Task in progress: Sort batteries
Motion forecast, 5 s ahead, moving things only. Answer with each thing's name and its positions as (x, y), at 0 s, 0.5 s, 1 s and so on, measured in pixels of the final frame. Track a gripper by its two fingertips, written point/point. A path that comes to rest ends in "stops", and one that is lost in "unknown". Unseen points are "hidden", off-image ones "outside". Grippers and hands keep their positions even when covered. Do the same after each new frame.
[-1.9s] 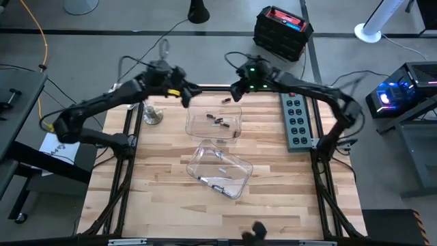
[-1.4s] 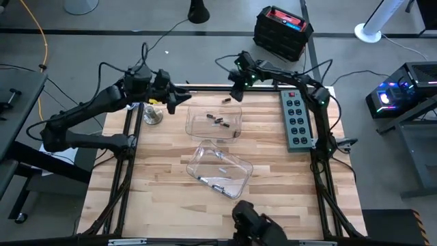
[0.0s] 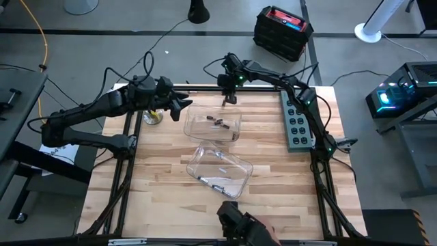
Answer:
clear plastic tray with dark batteries: (213, 124) (213, 124) (213, 124) (213, 124) (214, 124) (212, 125) (210, 126) (208, 126) (192, 126) stops
robot's right gripper: (222, 95)/(222, 93) (223, 99)/(223, 99) (227, 102)/(227, 102) (227, 97)/(227, 96) (228, 104)/(228, 97) (227, 102)/(227, 97) (243, 104)/(244, 99) (238, 123)/(238, 119) (224, 107)/(225, 101) (225, 107)/(226, 102) (233, 110)/(233, 107)

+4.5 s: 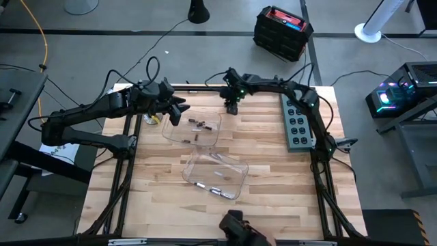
black battery: (229, 106) hidden hidden (206, 134) stops
silver battery: (193, 92) (193, 92) (193, 92) (193, 92) (193, 92) (193, 93) (193, 93) (190, 96) (188, 98) (187, 98) hidden
robot's left gripper: (185, 101)/(189, 106) (185, 101)/(189, 106) (184, 92)/(188, 98) (182, 84)/(186, 89) (181, 81)/(185, 84) (194, 86)/(194, 86) (193, 90)/(193, 90) (192, 101)/(192, 101) (189, 85)/(190, 85) (186, 97)/(192, 99) (184, 99)/(192, 98)
robot's right gripper: (225, 107)/(226, 102) (233, 110)/(233, 107) (222, 108)/(222, 108) (202, 127)/(202, 123) (209, 112)/(212, 105) (224, 87)/(227, 84) (224, 89)/(227, 87) (224, 89)/(226, 87) (224, 90)/(226, 87) (225, 94)/(227, 91) (226, 95)/(228, 92)

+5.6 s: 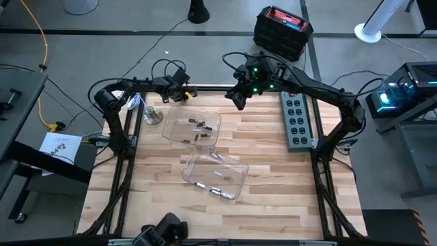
clear plastic tray with dark batteries: (192, 126) (192, 126) (192, 126) (192, 126) (192, 126) (192, 126) (194, 127) (204, 127) (219, 127) (224, 127) (224, 127)
black battery: (205, 135) (205, 135) (205, 135) (205, 135) (205, 135) (205, 135) (206, 135) (216, 135) (229, 135) (233, 135) (234, 135)
robot's left gripper: (183, 101)/(184, 101) (179, 98)/(180, 98) (187, 98)/(188, 99) (206, 146)/(206, 147) (204, 163)/(203, 167) (165, 116)/(165, 116) (158, 124)/(158, 124) (177, 132)/(177, 132) (193, 132)/(193, 132) (177, 139)/(177, 139) (184, 154)/(184, 154)
robot's right gripper: (225, 97)/(227, 94) (225, 99)/(226, 96) (226, 95)/(228, 93) (229, 88)/(231, 85) (229, 91)/(230, 88) (248, 138)/(248, 137) (254, 169)/(254, 169) (244, 166)/(244, 166) (243, 148)/(243, 148) (257, 173)/(257, 173) (246, 176)/(246, 176)

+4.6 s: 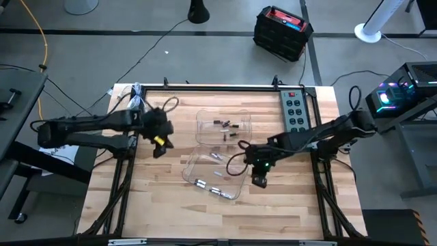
clear plastic tray with silver batteries: (215, 174) (213, 172) (216, 167) (219, 162) stops
silver battery: (201, 182) (199, 181) (203, 175) (206, 169) (208, 164) (208, 159) (208, 154) stops
robot's left gripper: (173, 146)/(173, 146) (189, 154)/(189, 154) (193, 152)/(193, 152) (186, 135)/(186, 135) (178, 123)/(178, 123) (178, 124)/(178, 124) (178, 124)/(178, 124) (175, 132)/(175, 132) (171, 127)/(171, 128) (172, 131)/(172, 131) (172, 133)/(172, 133)
robot's right gripper: (253, 176)/(253, 176) (244, 172)/(244, 172) (248, 157)/(248, 157) (252, 145)/(252, 145) (236, 123)/(236, 123) (251, 127)/(251, 127) (257, 121)/(257, 121) (262, 133)/(262, 133) (270, 132)/(270, 132) (277, 126)/(277, 126) (275, 128)/(275, 128)

